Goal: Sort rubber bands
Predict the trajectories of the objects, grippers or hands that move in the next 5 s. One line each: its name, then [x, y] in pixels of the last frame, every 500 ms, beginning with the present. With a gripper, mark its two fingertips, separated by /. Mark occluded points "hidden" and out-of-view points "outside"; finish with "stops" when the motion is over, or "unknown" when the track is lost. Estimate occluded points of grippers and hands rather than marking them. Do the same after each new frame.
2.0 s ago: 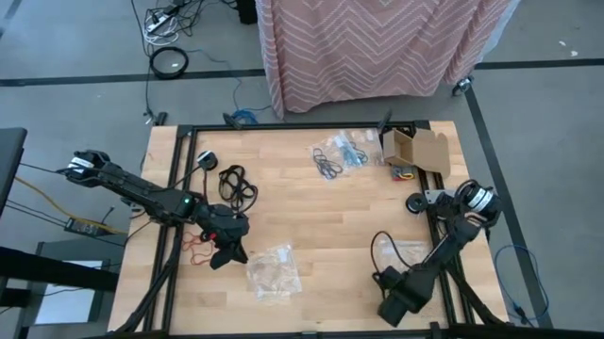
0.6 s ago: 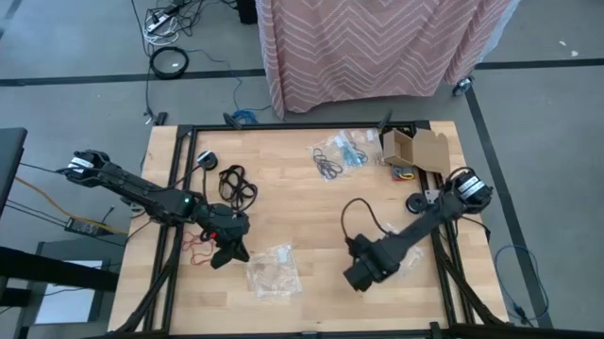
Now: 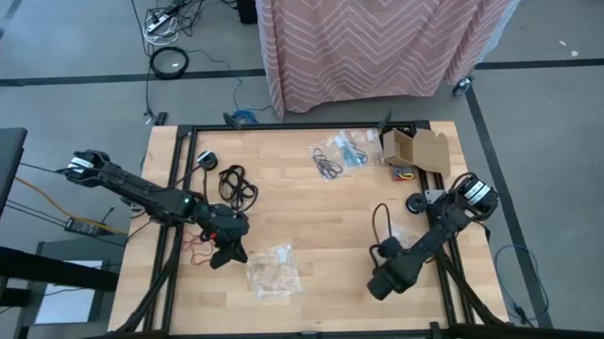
clear plastic zip bag: [274, 272] [274, 272] [274, 272] [274, 272] [274, 272] [274, 272] [274, 271] [284, 250] [290, 203] [295, 183] [298, 203]
clear bag of rubber bands: [400, 246] [365, 214] [343, 201] [339, 213] [331, 217] stops
robot's left gripper: [247, 260]/[246, 263] [248, 260]/[247, 262] [248, 260]/[248, 263] [237, 269]/[235, 271] [241, 269]/[238, 272] [247, 272]/[240, 280] [255, 270]/[247, 280] [263, 254]/[262, 255] [277, 205]/[277, 205] [276, 178]/[276, 178] [276, 208]/[277, 209]
robot's right gripper: [403, 265]/[410, 262] [348, 232]/[348, 232] [337, 208]/[338, 207] [327, 223]/[338, 218] [319, 228]/[332, 221] [315, 230]/[328, 222] [311, 232]/[323, 225] [309, 236]/[319, 231] [309, 222]/[316, 218] [328, 167]/[333, 161] [329, 174]/[333, 167]

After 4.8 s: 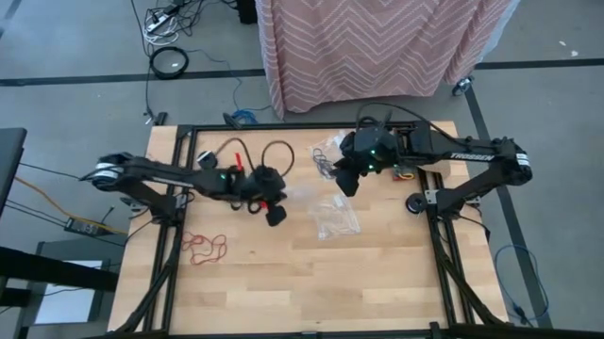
clear plastic zip bag: [297, 195] [299, 216] [302, 219] [295, 222] [294, 222] [297, 222] [307, 224] stops
clear bag of rubber bands: [335, 217] [335, 217] [335, 216] [335, 215] [335, 215] [336, 215] [340, 213] [346, 212] [347, 212] [348, 212] [359, 212]
robot's left gripper: [286, 196]/[287, 197] [283, 229]/[284, 231] [287, 232]/[293, 238] [290, 197]/[297, 203] [268, 208]/[278, 210] [264, 208]/[273, 210] [280, 215]/[287, 216] [294, 209]/[294, 209] [286, 218]/[287, 219] [281, 223]/[282, 223] [281, 224]/[282, 225]
robot's right gripper: [331, 173]/[334, 167] [332, 185]/[335, 178] [329, 198]/[332, 189] [337, 211]/[340, 205] [339, 213]/[342, 209] [337, 214]/[339, 210] [337, 214]/[340, 210] [331, 206]/[332, 203] [336, 215]/[336, 211] [318, 221]/[320, 218] [328, 223]/[331, 221]

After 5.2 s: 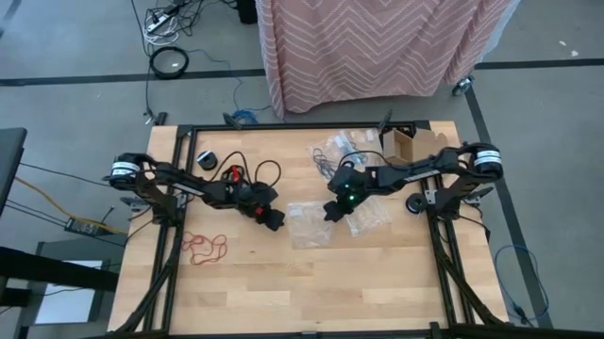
clear plastic zip bag: [311, 225] [310, 225] [308, 226] [306, 226] [305, 227] [305, 227] [305, 227] [304, 227] [305, 214] [307, 199] [306, 191]
robot's left gripper: [282, 224]/[284, 225] [284, 225]/[288, 226] [285, 222]/[289, 223] [283, 222]/[286, 222] [282, 217]/[286, 218] [283, 216]/[286, 217] [286, 214]/[289, 215] [295, 209]/[297, 210] [302, 183]/[302, 183] [287, 165]/[286, 168] [285, 170]/[285, 176]
robot's right gripper: [325, 219]/[329, 217] [326, 227]/[329, 226] [324, 229]/[326, 228] [324, 229]/[327, 228] [315, 214]/[318, 213] [316, 209]/[316, 202] [318, 209]/[317, 199] [311, 213]/[312, 208] [311, 198]/[311, 198] [324, 185]/[324, 185] [321, 181]/[321, 181]

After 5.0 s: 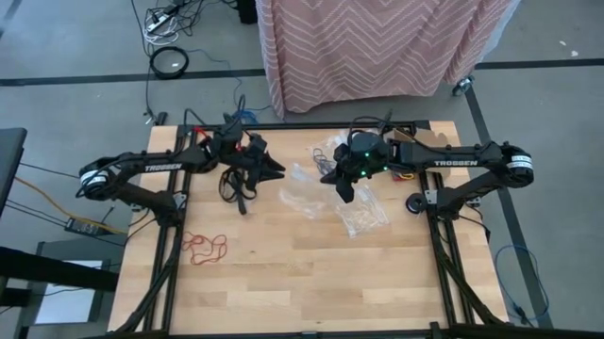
clear plastic zip bag: [306, 191] [304, 197] [302, 198] [302, 198] [303, 198] [300, 177] [296, 180] [292, 182] stops
robot's left gripper: [285, 170]/[285, 176] [287, 170]/[286, 176] [299, 176]/[297, 182] [294, 174]/[293, 179] [292, 178]/[292, 178] [293, 164]/[293, 164] [288, 165]/[288, 165] [288, 170]/[288, 170] [288, 172]/[288, 172] [290, 172]/[290, 172] [297, 170]/[297, 170]
robot's right gripper: [321, 181]/[321, 181] [321, 187]/[321, 187] [320, 188]/[320, 188] [320, 187]/[320, 187] [319, 187]/[319, 187] [309, 166]/[309, 166] [313, 165]/[313, 165] [315, 174]/[315, 174] [308, 178]/[308, 178] [308, 186]/[308, 180] [304, 182]/[305, 174]

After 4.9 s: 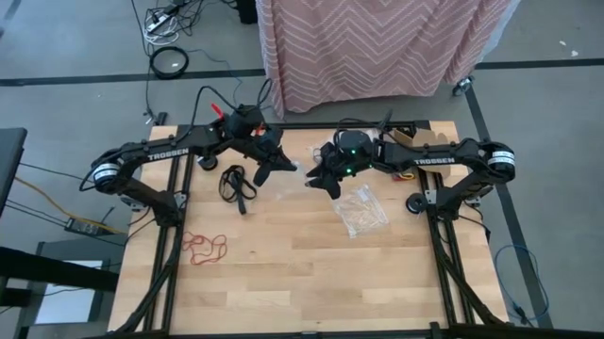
clear plastic zip bag: [288, 182] [299, 186] [303, 184] [304, 184] [304, 184] [303, 184] [302, 184] [297, 186] [285, 189] [263, 188] [235, 186]
robot's left gripper: [296, 169]/[296, 169] [306, 179]/[306, 179] [313, 187]/[313, 187] [313, 188]/[313, 188] [313, 187]/[313, 187] [313, 188]/[313, 188] [312, 184]/[312, 184] [304, 183]/[304, 183] [288, 174]/[288, 175] [270, 175]/[270, 175] [236, 172]/[236, 172]
robot's right gripper: [306, 185]/[307, 177] [303, 184]/[305, 176] [302, 182]/[304, 174] [302, 181]/[303, 174] [302, 180]/[303, 173] [302, 180]/[303, 173] [304, 181]/[306, 174] [305, 183]/[307, 176] [304, 184]/[304, 178] [301, 177]/[301, 171] [294, 178]/[295, 172]

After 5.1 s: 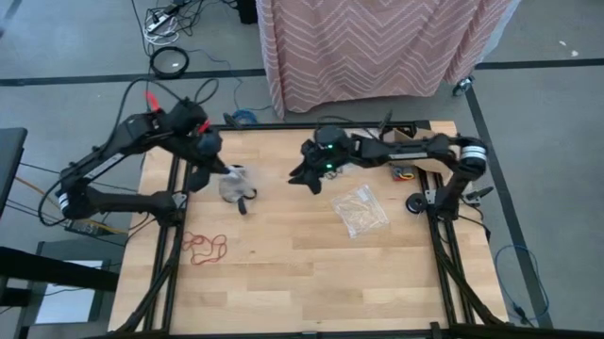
clear plastic zip bag: [232, 186] [219, 189] [202, 198] [203, 194] [203, 192] [201, 194] [201, 197] [196, 199] [223, 200] [231, 198] [235, 192]
robot's left gripper: [229, 173]/[229, 173] [208, 178]/[208, 178] [188, 185]/[188, 185] [187, 182]/[187, 182] [189, 180]/[189, 180] [189, 179]/[189, 179] [191, 184]/[191, 184] [189, 186]/[189, 186] [214, 187]/[214, 187] [223, 185]/[223, 185] [233, 178]/[233, 178]
robot's right gripper: [289, 181]/[290, 175] [261, 182]/[262, 175] [248, 190]/[248, 182] [246, 201]/[246, 193] [240, 192]/[241, 185] [270, 196]/[270, 196] [254, 211]/[254, 211] [246, 195]/[246, 195] [249, 176]/[249, 175] [252, 187]/[249, 179] [250, 179]/[250, 174]

